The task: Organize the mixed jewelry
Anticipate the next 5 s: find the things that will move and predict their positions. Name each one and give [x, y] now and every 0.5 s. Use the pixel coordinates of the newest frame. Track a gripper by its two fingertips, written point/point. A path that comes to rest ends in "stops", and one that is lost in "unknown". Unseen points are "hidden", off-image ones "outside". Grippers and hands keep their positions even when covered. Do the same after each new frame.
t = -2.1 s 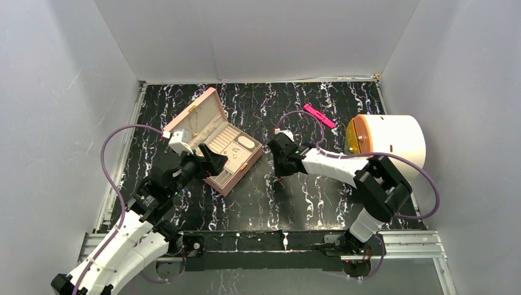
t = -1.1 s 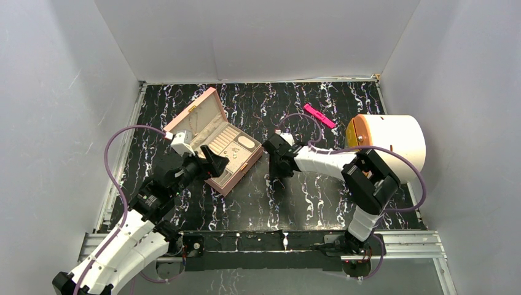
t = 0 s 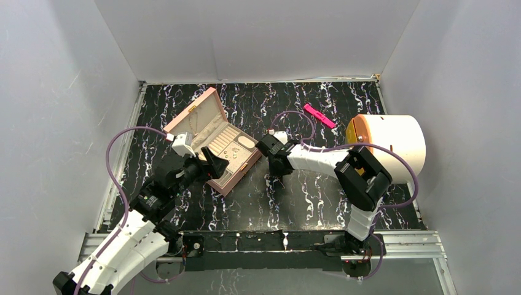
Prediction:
robot's left gripper: [211, 162]/[228, 160] [211, 162]/[228, 160] [212, 162]/[228, 160] [212, 163]/[229, 161] [212, 163]/[229, 161] [212, 163]/[229, 161] [212, 164]/[229, 161] [213, 164]/[230, 162] [230, 172]/[242, 170] [242, 180]/[253, 176] [246, 174]/[254, 171]
robot's right gripper: [276, 174]/[281, 174] [276, 171]/[281, 171] [284, 183]/[289, 183] [283, 186]/[290, 187] [285, 183]/[290, 183] [287, 185]/[290, 184] [285, 183]/[288, 182] [285, 181]/[285, 181] [281, 180]/[281, 180] [265, 179]/[265, 179] [262, 176]/[262, 176]

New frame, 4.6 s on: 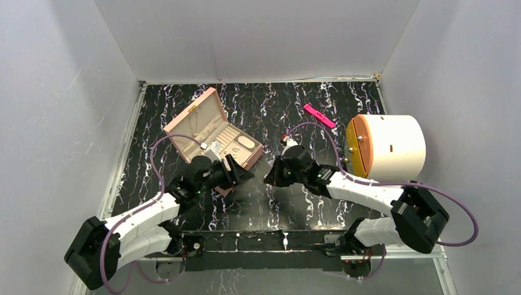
robot's left gripper: [244, 178]/[253, 174] [248, 174]/[255, 170] [251, 176]/[256, 174] [250, 175]/[256, 172] [254, 178]/[257, 176] [257, 176]/[258, 176] [261, 175]/[261, 175] [264, 168]/[265, 168] [265, 168]/[265, 168] [265, 168]/[265, 167] [258, 170]/[261, 166]
robot's right gripper: [265, 180]/[265, 180] [261, 175]/[261, 175] [260, 176]/[260, 176] [259, 178]/[259, 178] [258, 177]/[258, 177] [258, 176]/[258, 176] [263, 174]/[269, 173] [268, 169]/[271, 168] [266, 167]/[266, 166] [266, 166]/[266, 166] [265, 162]/[265, 162]

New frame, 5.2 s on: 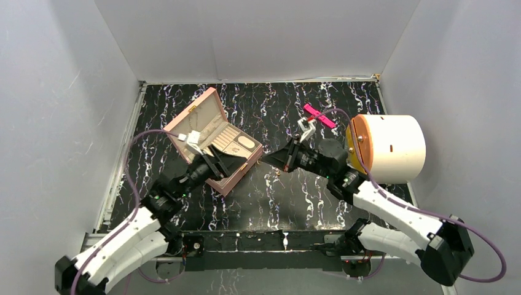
robot's left gripper: [236, 160]/[246, 157] [177, 154]/[198, 148] [156, 158]/[178, 148] [157, 158]/[180, 149] [157, 158]/[180, 149] [157, 158]/[180, 149] [157, 158]/[180, 149] [157, 158]/[180, 149] [163, 156]/[185, 148] [177, 152]/[199, 149] [178, 153]/[201, 150]
robot's right gripper: [262, 158]/[262, 158] [239, 137]/[239, 137] [229, 130]/[229, 130] [229, 134]/[229, 134] [228, 133]/[228, 133] [227, 134]/[227, 134] [226, 134]/[227, 133] [224, 132]/[230, 128] [254, 145]/[262, 142] [273, 166]/[281, 167] [277, 169]/[281, 170]

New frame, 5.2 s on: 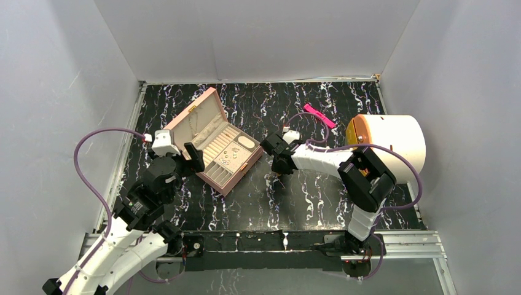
robot's left gripper: [179, 153]/[201, 150] [179, 153]/[201, 150] [179, 153]/[201, 150] [180, 153]/[202, 150] [180, 153]/[202, 150] [180, 153]/[202, 150] [180, 153]/[202, 150] [179, 153]/[202, 150] [179, 153]/[202, 150] [190, 157]/[210, 153] [228, 180]/[237, 174]
robot's right gripper: [279, 170]/[282, 171] [279, 170]/[283, 170] [281, 169]/[286, 170] [280, 173]/[285, 173] [277, 175]/[277, 175] [274, 179]/[279, 177] [272, 179]/[278, 178] [273, 181]/[278, 181] [276, 181]/[276, 181] [273, 181]/[273, 181] [249, 180]/[249, 180]

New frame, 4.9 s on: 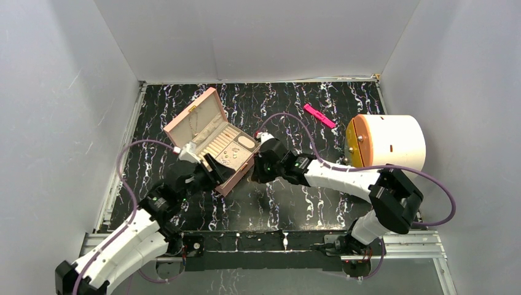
robot's left gripper: [224, 176]/[234, 170] [235, 177]/[240, 174] [237, 178]/[239, 177] [237, 179]/[237, 179] [239, 176]/[240, 175] [246, 166]/[247, 165] [247, 163]/[247, 163] [241, 165]/[243, 161] [179, 148]/[195, 142] [159, 156]/[178, 149] [159, 156]/[179, 149]
robot's right gripper: [252, 178]/[252, 178] [241, 181]/[241, 181] [239, 181]/[239, 181] [239, 181]/[242, 180] [246, 179]/[253, 177] [248, 166]/[252, 166] [249, 164]/[250, 164] [250, 165]/[250, 165] [231, 145]/[231, 145] [227, 140]/[227, 140] [226, 138]/[226, 138]

